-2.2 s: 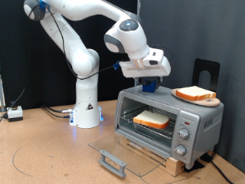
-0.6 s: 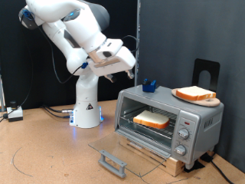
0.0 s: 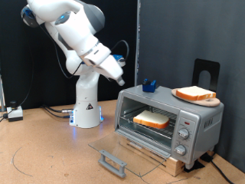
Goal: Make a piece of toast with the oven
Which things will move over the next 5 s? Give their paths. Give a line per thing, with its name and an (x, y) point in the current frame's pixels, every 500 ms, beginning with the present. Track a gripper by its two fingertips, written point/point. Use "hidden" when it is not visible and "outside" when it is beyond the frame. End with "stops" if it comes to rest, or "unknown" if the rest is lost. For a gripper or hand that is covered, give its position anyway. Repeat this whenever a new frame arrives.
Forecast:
gripper: (121, 85)/(113, 81) (105, 92)/(104, 82) (101, 93)/(109, 78) (81, 101)/(96, 85) (70, 108)/(85, 91) (57, 122)/(72, 103) (59, 125)/(72, 105) (57, 142)/(71, 123) (66, 151)/(78, 131) (75, 150)/(86, 131) (86, 153)/(97, 135)

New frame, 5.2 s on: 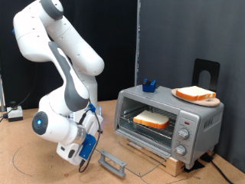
glass oven door with gray handle: (127, 153) (128, 148) (132, 138) (139, 129) (145, 123) (147, 121) stops
gripper: (91, 152)/(100, 134) (100, 139)/(106, 120) (103, 123)/(105, 103) (108, 109)/(108, 89) (118, 96)/(118, 77) (127, 93)/(130, 75) (121, 96)/(125, 77) (112, 99)/(117, 80) (108, 110)/(114, 89) (101, 118)/(108, 96) (112, 118)/(116, 96)

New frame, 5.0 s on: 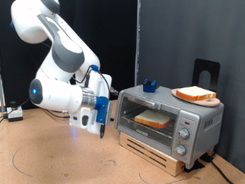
gripper: (112, 118)/(116, 96) (124, 134)/(130, 111) (124, 133)/(129, 110) (127, 151)/(130, 127) (140, 150)/(141, 125) (155, 157)/(159, 134) (160, 165)/(163, 142) (168, 166)/(169, 143) (174, 163)/(175, 140) (178, 163)/(180, 141) (181, 158)/(182, 144)

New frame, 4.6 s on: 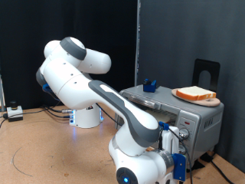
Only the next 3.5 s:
gripper: (179, 163)/(181, 141) (181, 158)/(182, 144) (182, 153)/(182, 150) (182, 152)/(182, 149) (182, 151)/(181, 148) (182, 151)/(181, 148) (185, 157)/(181, 145) (167, 153)/(165, 129)

